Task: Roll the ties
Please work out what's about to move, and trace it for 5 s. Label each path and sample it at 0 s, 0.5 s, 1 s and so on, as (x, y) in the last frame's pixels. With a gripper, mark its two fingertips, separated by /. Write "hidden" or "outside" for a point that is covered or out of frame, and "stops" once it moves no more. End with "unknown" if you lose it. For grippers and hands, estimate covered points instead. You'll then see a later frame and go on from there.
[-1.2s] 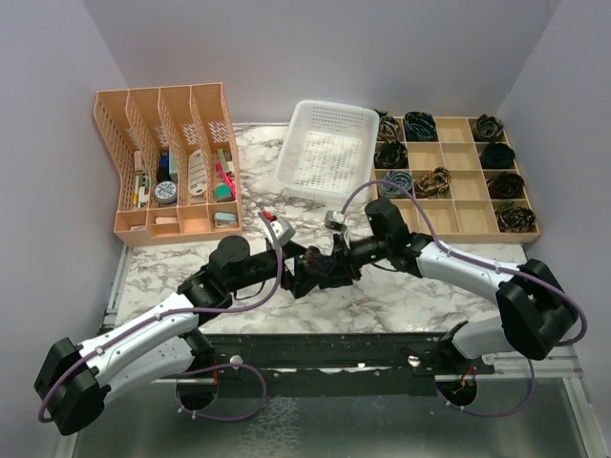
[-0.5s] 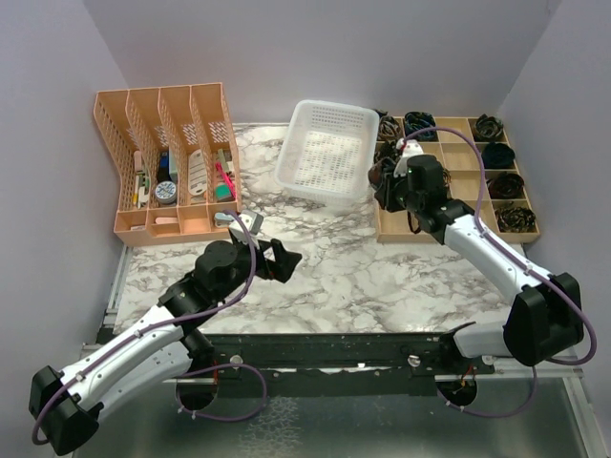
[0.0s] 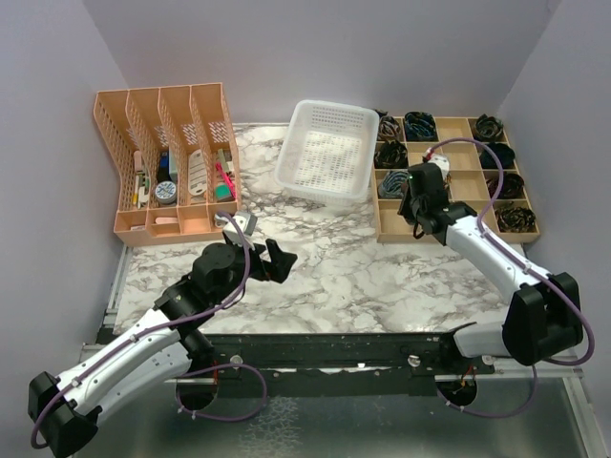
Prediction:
dark patterned rolled tie: hidden (449, 184) (452, 175) (456, 177) (460, 181) stops
robot's left gripper: (267, 247)/(296, 255) (263, 246)/(293, 252) (252, 234)/(283, 235) (250, 227)/(278, 228) (249, 227)/(277, 227) (250, 227)/(277, 226) (252, 226)/(279, 226) stops
robot's right gripper: (406, 204)/(414, 206) (444, 188)/(451, 192) (450, 176)/(457, 181) (463, 183)/(469, 188) (459, 186)/(465, 190) (457, 190)/(464, 194) (457, 188)/(463, 192) (454, 191)/(460, 194) (454, 192)/(460, 196) (448, 193)/(455, 197) (444, 187)/(461, 198)

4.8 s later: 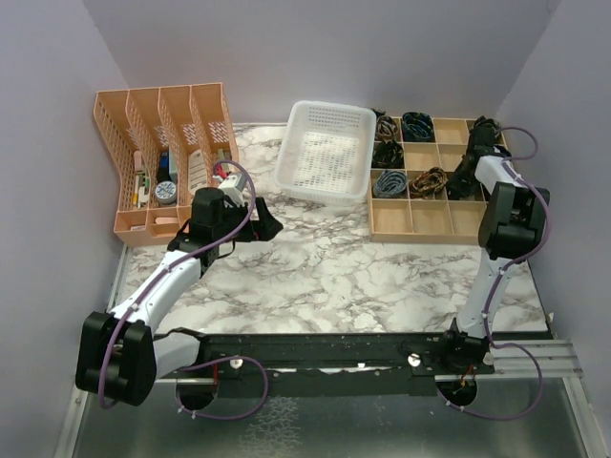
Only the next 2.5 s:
robot's left gripper: (256, 224)/(281, 225) (256, 225)/(282, 225) (259, 226)/(284, 226) (254, 221)/(280, 222) (221, 212)/(252, 208) (215, 224)/(246, 219)
robot's right gripper: (447, 191)/(453, 195) (443, 183)/(465, 197) (445, 171)/(472, 186) (454, 159)/(483, 174) (421, 174)/(445, 182) (382, 185)/(409, 174)

